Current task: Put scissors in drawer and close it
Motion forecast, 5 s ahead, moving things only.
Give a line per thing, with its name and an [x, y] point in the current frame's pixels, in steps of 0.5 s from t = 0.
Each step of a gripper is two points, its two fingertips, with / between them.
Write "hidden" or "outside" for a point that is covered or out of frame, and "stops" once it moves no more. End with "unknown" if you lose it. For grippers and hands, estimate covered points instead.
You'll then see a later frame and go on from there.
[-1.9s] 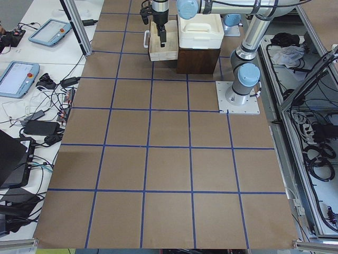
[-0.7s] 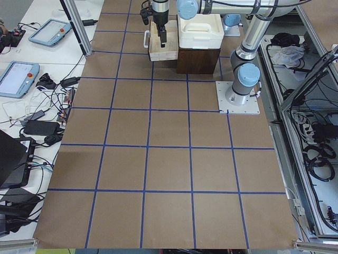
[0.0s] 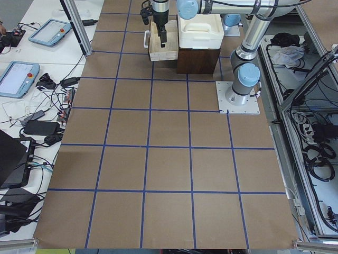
robot's right gripper: outside outside outside outside outside outside outside outside [148, 2]/[138, 3] [148, 4]/[138, 5] [149, 6]/[140, 7]

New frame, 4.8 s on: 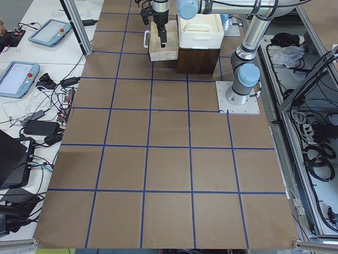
orange-handled scissors: hidden hidden hidden hidden hidden hidden hidden hidden [156, 22] [157, 27] [158, 33]
robot's right gripper: [149, 6]/[139, 6] [150, 6]/[140, 7] [149, 6]/[141, 7] [146, 7]/[143, 7] [144, 3]/[141, 3] outside [144, 4]/[140, 4] [149, 13]/[145, 13] [157, 20]/[152, 20] [161, 28]/[157, 28] [163, 33]/[158, 34]

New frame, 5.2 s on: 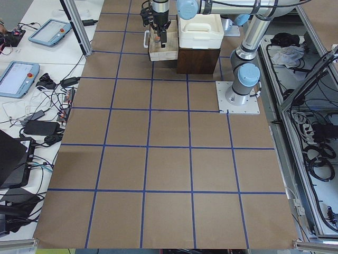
orange-handled scissors: [159, 35] [159, 38] [160, 41] stops
robot's left gripper: [163, 48]/[160, 38] [163, 48]/[160, 38] [163, 48]/[160, 38] [163, 48]/[160, 38] [163, 48]/[160, 38] [163, 48]/[159, 38] [153, 48]/[150, 38] [139, 45]/[138, 36] [135, 48]/[136, 39] [132, 50]/[134, 41] [137, 51]/[139, 42]
robot's right gripper: [163, 35]/[159, 35] [165, 36]/[158, 36] [164, 30]/[152, 28] [155, 15]/[146, 8] [150, 6]/outside outside outside outside outside outside outside

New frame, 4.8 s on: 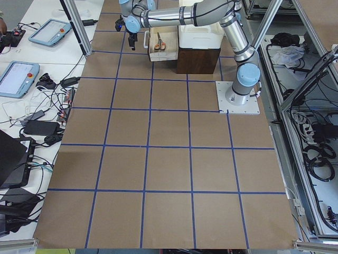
orange-handled scissors: [160, 43] [161, 42] [161, 42] [164, 42] [166, 42] [168, 42] hidden hidden hidden hidden hidden
wooden drawer with white handle: [163, 41] [164, 40] [165, 40] [167, 40] [169, 40] [172, 40] [175, 40] [180, 39] [184, 39] [188, 39] [190, 39]
robot's left gripper: [134, 50]/[136, 42] [140, 51]/[142, 43] [143, 50]/[145, 42] [146, 50]/[148, 42] [146, 48]/[148, 40] [149, 48]/[151, 40] [153, 48]/[155, 40] [157, 49]/[159, 41] [163, 48]/[164, 41] [166, 48]/[167, 41] [169, 48]/[169, 42]

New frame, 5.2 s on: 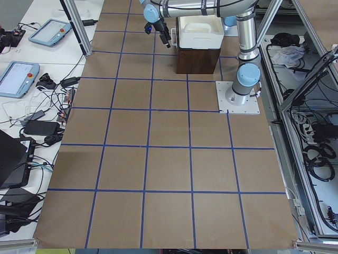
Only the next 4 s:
robot's left gripper: [170, 48]/[170, 41] [171, 47]/[171, 40] [169, 46]/[169, 38] [158, 39]/[158, 31] [160, 35]/[158, 27] [168, 37]/[165, 29] [167, 38]/[165, 27] [165, 39]/[164, 28] [165, 40]/[164, 30]

